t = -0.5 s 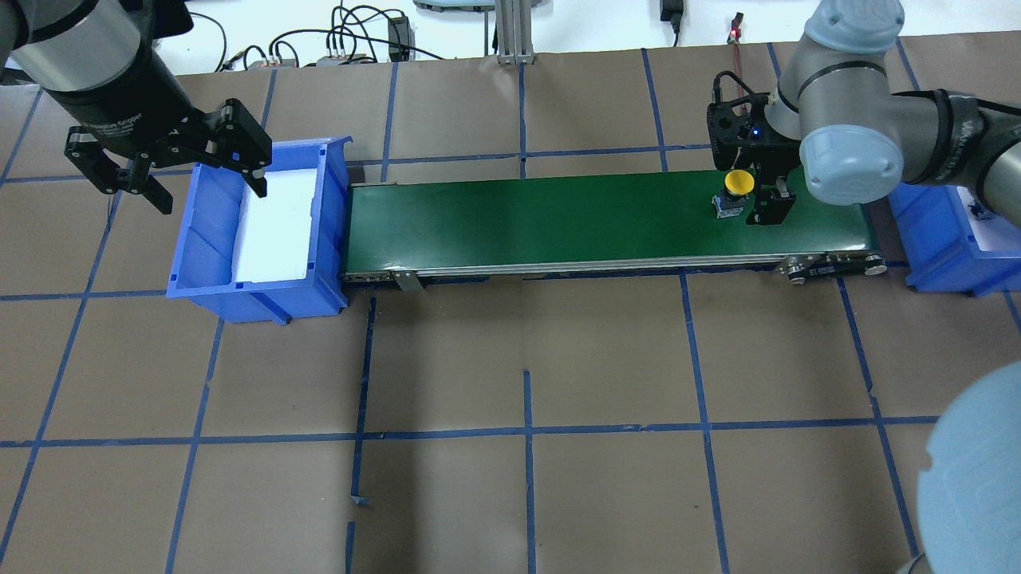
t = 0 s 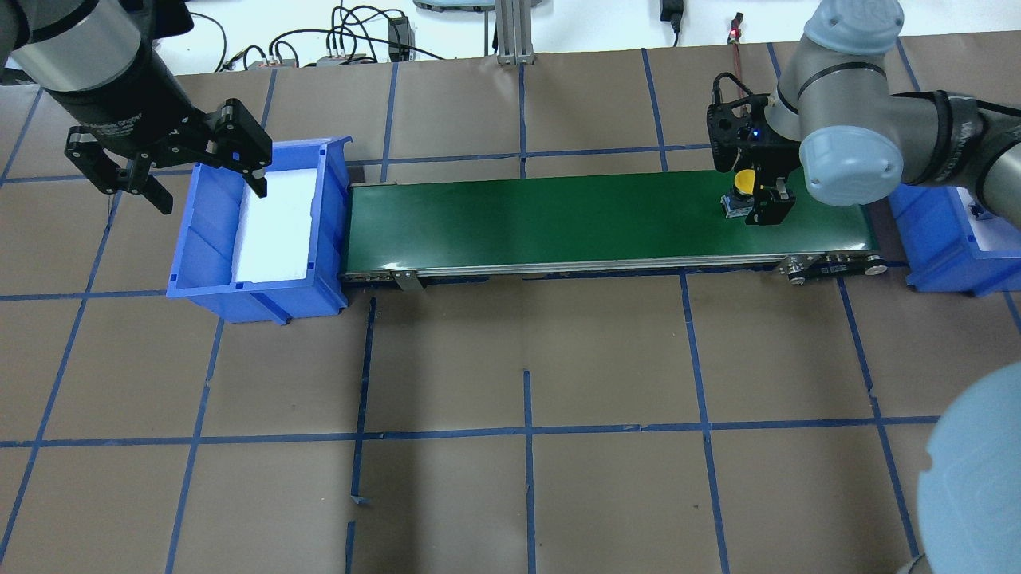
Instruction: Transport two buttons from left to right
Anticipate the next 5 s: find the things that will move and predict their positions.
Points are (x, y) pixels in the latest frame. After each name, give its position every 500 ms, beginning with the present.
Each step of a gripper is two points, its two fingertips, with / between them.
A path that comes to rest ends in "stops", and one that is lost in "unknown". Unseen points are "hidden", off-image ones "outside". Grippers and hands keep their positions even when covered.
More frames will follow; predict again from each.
yellow push button: (740, 193) (776, 170) (813, 147) (857, 136) (924, 154) (991, 172) (994, 179) (982, 183) (970, 187) stops
robot's right gripper: (752, 221)/(742, 172) (752, 212)/(745, 178) (773, 183)/(769, 164) (883, 134)/(878, 114) (994, 141)/(992, 120) (1005, 182)/(1001, 162) (980, 201)/(977, 183) (968, 197)/(965, 180) (955, 203)/(951, 184) (965, 206)/(953, 159) (973, 184)/(954, 129)

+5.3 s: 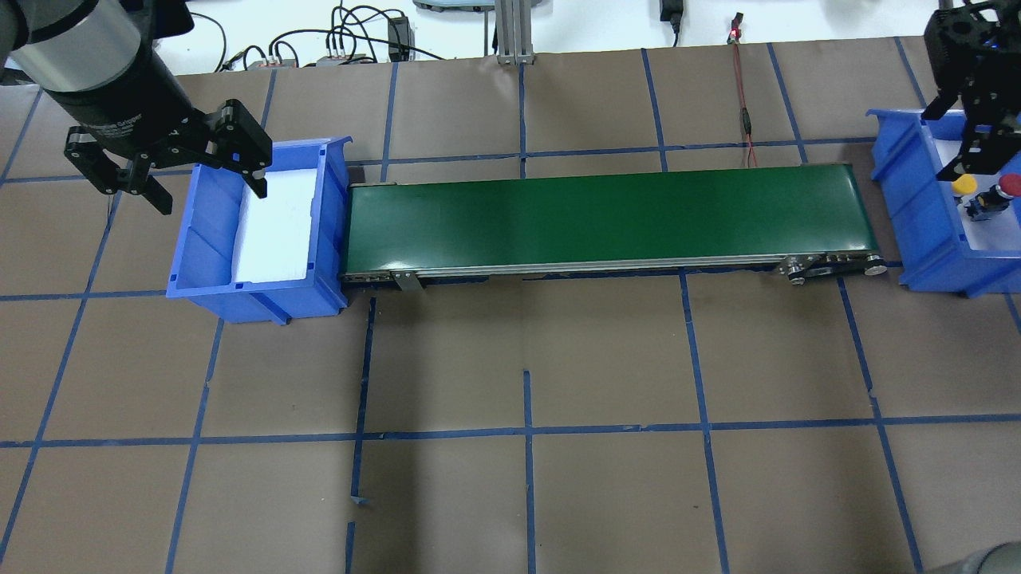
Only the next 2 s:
robot's right gripper: (934, 175)/(922, 118) (788, 173)/(803, 118) (677, 176)/(721, 130) (669, 153)/(738, 128) (708, 130)/(785, 117)

